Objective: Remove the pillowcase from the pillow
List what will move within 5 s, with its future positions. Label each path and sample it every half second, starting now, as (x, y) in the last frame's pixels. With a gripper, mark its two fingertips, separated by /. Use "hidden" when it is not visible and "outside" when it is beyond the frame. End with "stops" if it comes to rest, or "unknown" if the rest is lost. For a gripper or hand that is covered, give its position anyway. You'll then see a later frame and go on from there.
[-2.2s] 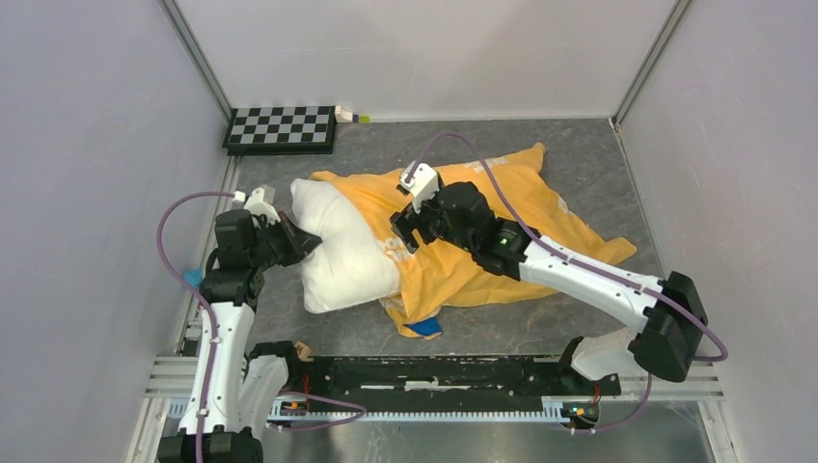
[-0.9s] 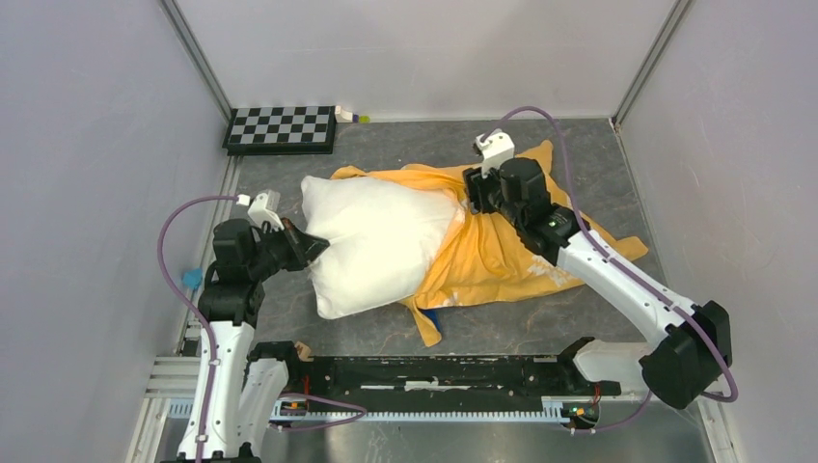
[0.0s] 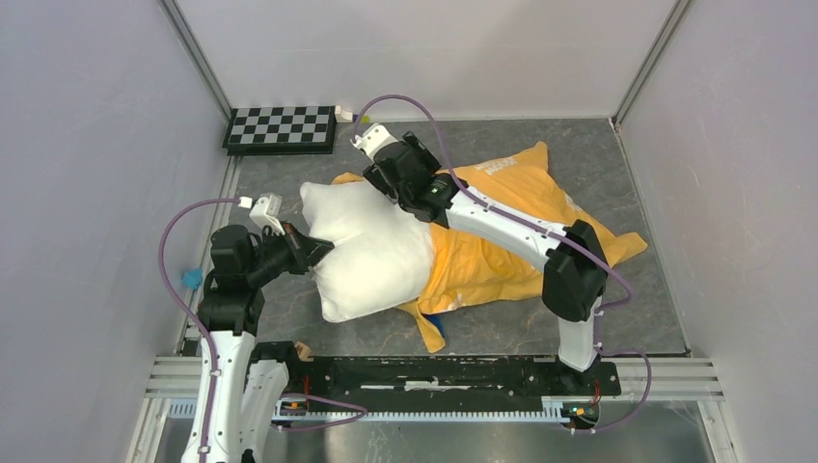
white pillow: (435, 240) (435, 240) (436, 240) (432, 240) (432, 240) (432, 240) (432, 240) (428, 238) (414, 235) (401, 241) (401, 246)
orange pillowcase: (510, 237) (509, 239) (506, 242) (505, 243) (513, 240) (519, 238) (521, 237) (517, 229) (501, 214) (485, 210) (483, 208)
robot's left gripper: (331, 243)/(331, 243) (331, 242)/(331, 242) (329, 242)/(329, 242) (326, 241)/(326, 241) (325, 241)/(325, 241) (324, 242)/(324, 242) (326, 244)/(326, 244) (327, 249)/(327, 249) (301, 253)/(301, 253) (266, 266)/(287, 246) (292, 243)/(322, 232)
robot's right gripper: (398, 177)/(424, 155) (464, 162)/(487, 153) (483, 163)/(515, 157) (442, 182)/(476, 160) (422, 276)/(448, 244) (415, 322)/(444, 296) (386, 312)/(418, 291) (455, 285)/(455, 285) (519, 258)/(519, 258) (506, 254)/(506, 254) (497, 261)/(497, 261)

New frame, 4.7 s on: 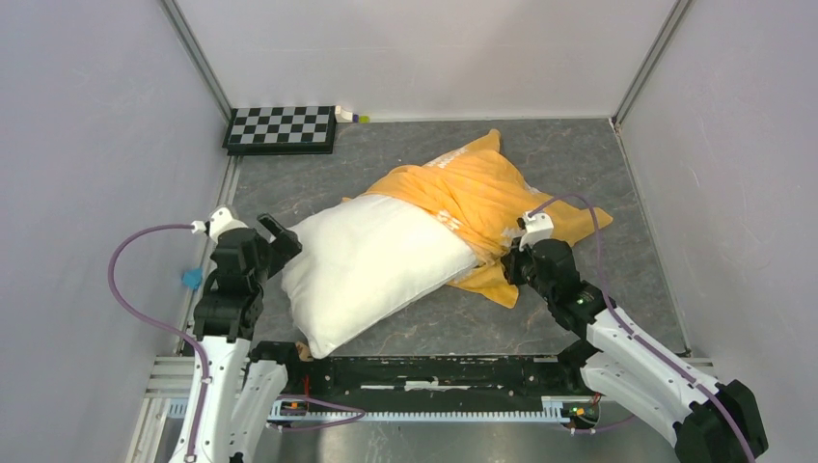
white pillow: (401, 246) (401, 246) (401, 246) (400, 247) (392, 244) (376, 246) (327, 247) (327, 249) (340, 251) (350, 253) (360, 255)
orange pillowcase: (483, 208) (483, 208) (483, 208) (482, 208) (470, 209) (449, 210) (393, 196) (397, 203) (414, 215) (431, 227) (449, 238)
robot's left gripper: (263, 257)/(293, 234) (311, 238)/(343, 236) (371, 239)/(406, 259) (388, 246)/(419, 270) (381, 252)/(381, 252) (334, 248)/(334, 248) (302, 248)/(302, 248) (314, 255)/(314, 255) (335, 264)/(335, 264) (336, 264)/(336, 264) (314, 255)/(314, 255)
robot's right gripper: (502, 258)/(502, 258) (494, 262)/(494, 262) (490, 259)/(490, 259) (490, 260)/(490, 260) (496, 256)/(496, 256) (533, 233)/(533, 233) (542, 230)/(568, 233) (479, 237)/(505, 229) (476, 219)/(492, 225) (507, 219)/(507, 219) (563, 218)/(563, 218)

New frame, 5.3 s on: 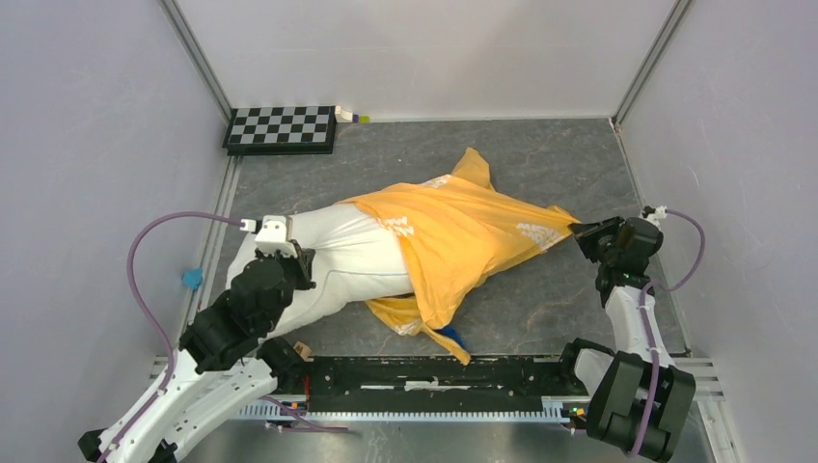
white pillow: (366, 256) (362, 248) (367, 239) (380, 247) (419, 266) (420, 267) (421, 271) (421, 274) (413, 265) (404, 252) (405, 249)
orange pillowcase: (458, 244) (470, 235) (497, 223) (513, 230) (527, 247) (523, 248) (520, 249) (520, 253) (502, 230) (479, 198) (481, 192)
robot's left gripper: (308, 248)/(308, 248) (302, 232)/(302, 232) (300, 220)/(300, 220) (301, 221)/(301, 221) (313, 218)/(348, 232) (340, 218)/(377, 229) (355, 250)/(389, 254) (363, 258)/(397, 261) (349, 231)/(385, 232) (351, 215)/(383, 234) (345, 200)/(376, 224)
robot's right gripper: (575, 226)/(575, 226) (594, 203)/(594, 203) (628, 180)/(628, 180) (655, 176)/(655, 176) (623, 177)/(640, 202) (536, 167)/(563, 175) (531, 186)/(557, 205) (524, 195)/(550, 216) (524, 179)/(524, 179) (525, 107)/(525, 107) (525, 109)/(525, 109)

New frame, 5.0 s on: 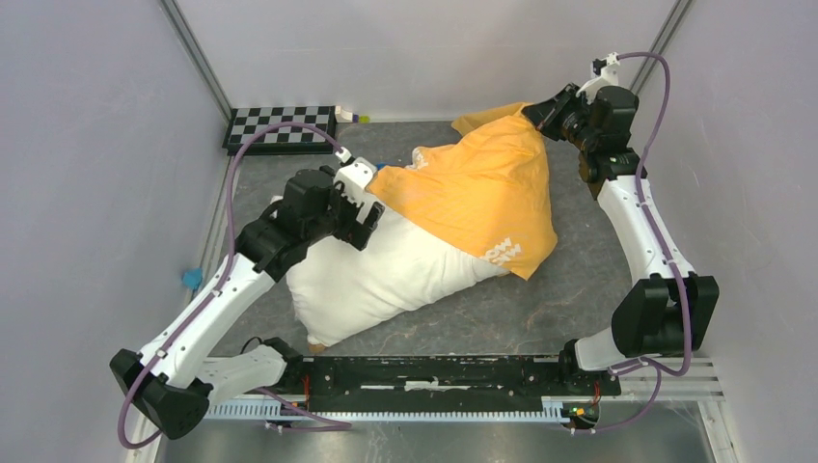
white pillow: (405, 249) (406, 249) (388, 236) (355, 218) (318, 224) (287, 199) (308, 160) (314, 147) (316, 169) stops
orange pillowcase: (481, 192) (482, 192) (496, 179) (521, 167) (559, 198) (581, 213) (549, 183) (530, 171) (529, 187) stops
small wooden cube: (316, 347) (316, 347) (304, 335) (286, 318) (286, 318) (286, 318) (286, 318) (286, 318) (286, 318) hidden (286, 318)
robot's left gripper: (344, 200)/(375, 224) (361, 218)/(376, 230) (353, 204)/(353, 204) (303, 192)/(303, 192) (265, 188)/(265, 188) (272, 143)/(272, 143) (305, 102)/(305, 102) (293, 111)/(330, 106) (306, 196)/(342, 190) (293, 235)/(328, 228) (289, 235)/(323, 229)
robot's right gripper: (525, 109)/(525, 109) (530, 113)/(530, 113) (556, 119)/(556, 119) (635, 125)/(635, 125) (701, 146)/(701, 146) (675, 115)/(675, 115) (581, 58)/(581, 58) (554, 75)/(590, 83) (561, 181)/(599, 189) (548, 230)/(586, 232) (546, 228)/(585, 226)

